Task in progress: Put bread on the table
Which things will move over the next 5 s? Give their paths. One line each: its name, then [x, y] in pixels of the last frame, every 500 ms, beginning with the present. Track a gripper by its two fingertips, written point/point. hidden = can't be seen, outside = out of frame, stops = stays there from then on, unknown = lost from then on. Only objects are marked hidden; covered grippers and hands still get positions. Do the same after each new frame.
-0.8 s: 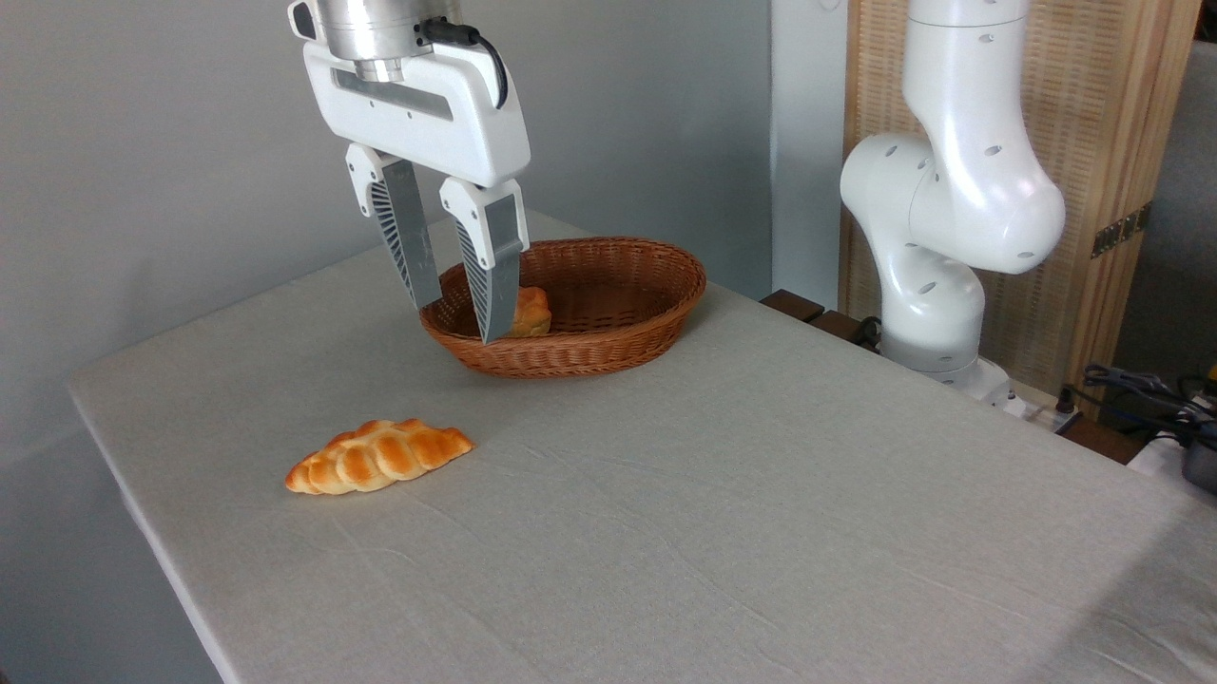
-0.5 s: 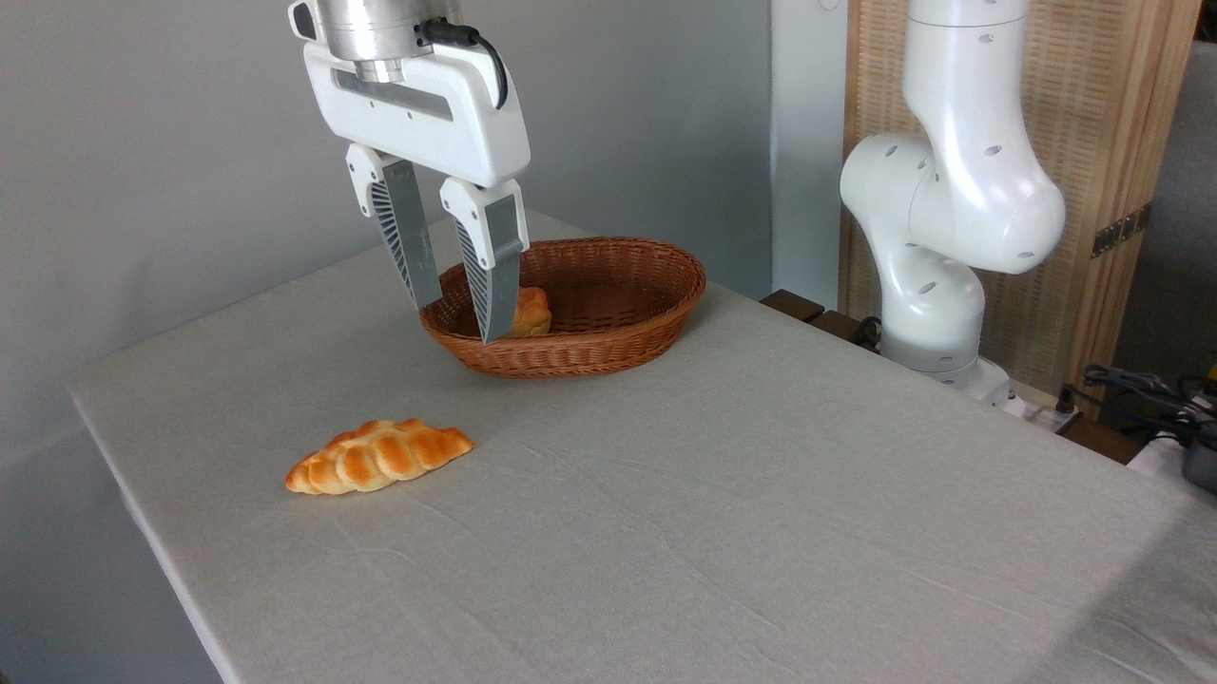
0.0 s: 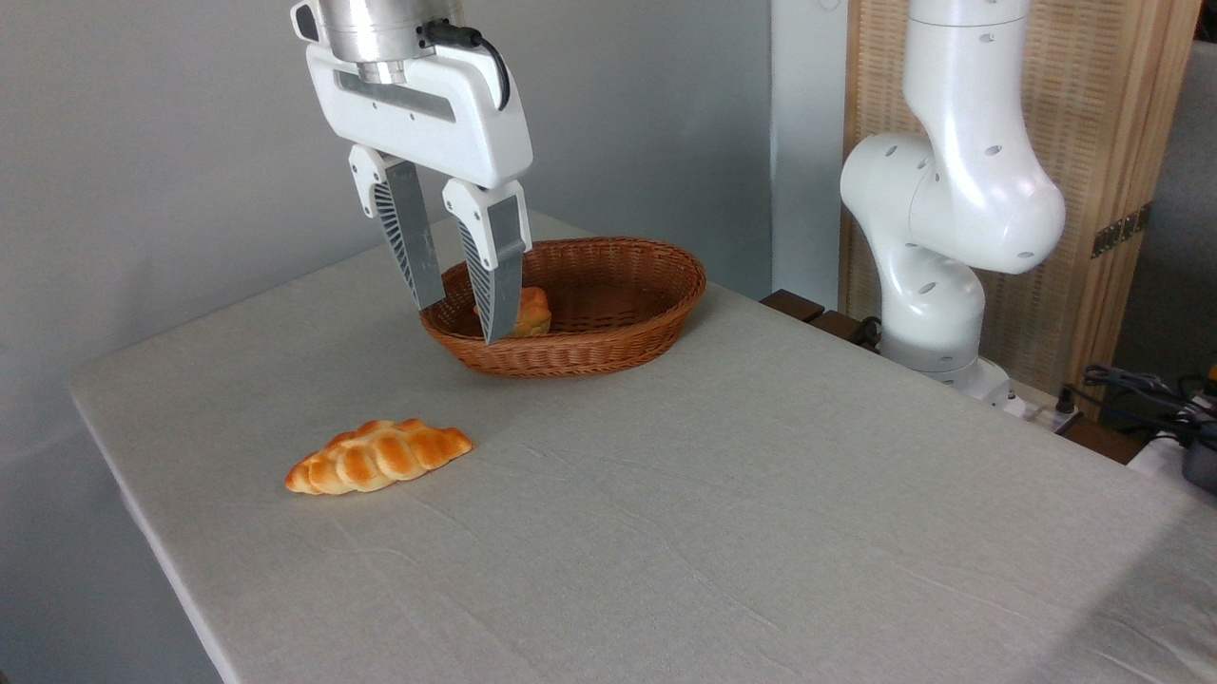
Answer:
round muffin-shaped bread: [513, 313] [513, 313] [513, 313] [513, 313] [513, 315] [509, 317] [502, 287] [496, 341] [489, 466] [493, 487] [498, 509]
robot gripper: [432, 306]/[496, 342] [437, 268]/[480, 305] [479, 268]/[497, 299] [506, 288]/[511, 318] [507, 305]/[511, 336] [504, 316]/[507, 339] [499, 288]/[504, 306] [487, 341]/[500, 361] [472, 464]/[494, 486] [454, 452]/[486, 482] [437, 441]/[477, 477]

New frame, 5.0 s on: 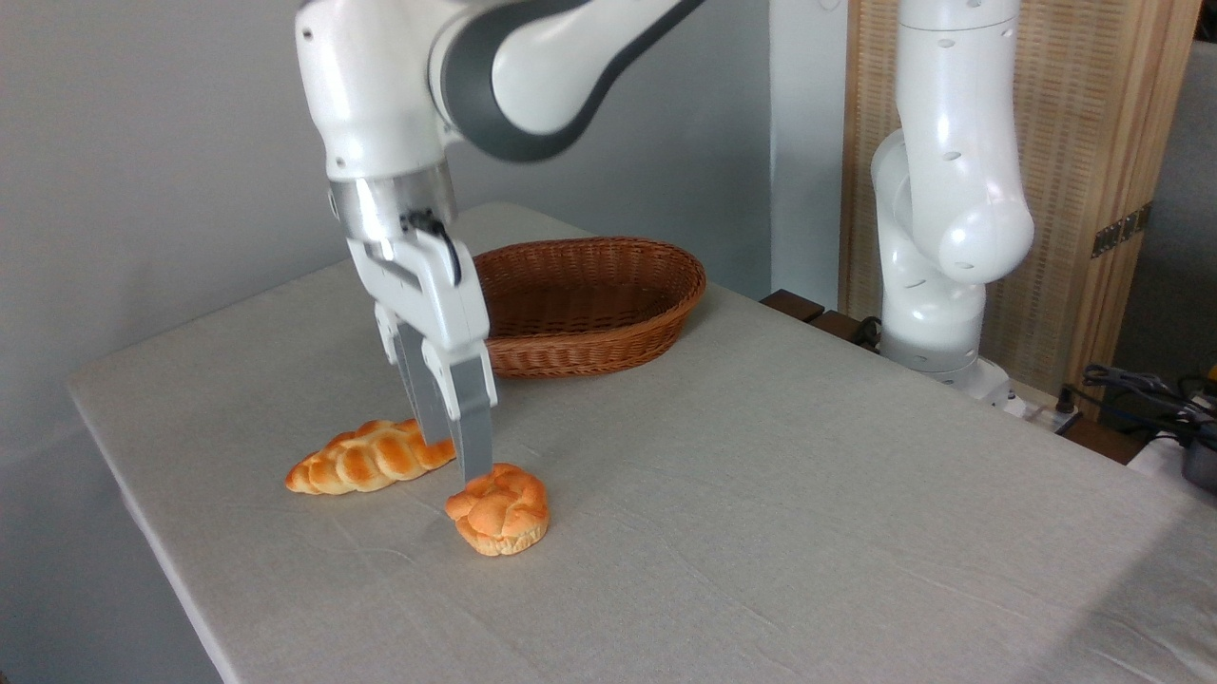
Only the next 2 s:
robot gripper: [437, 441]/[477, 477] [404, 325]/[474, 371] [407, 308]/[481, 351] [419, 315]/[491, 352] [426, 319]/[496, 353]

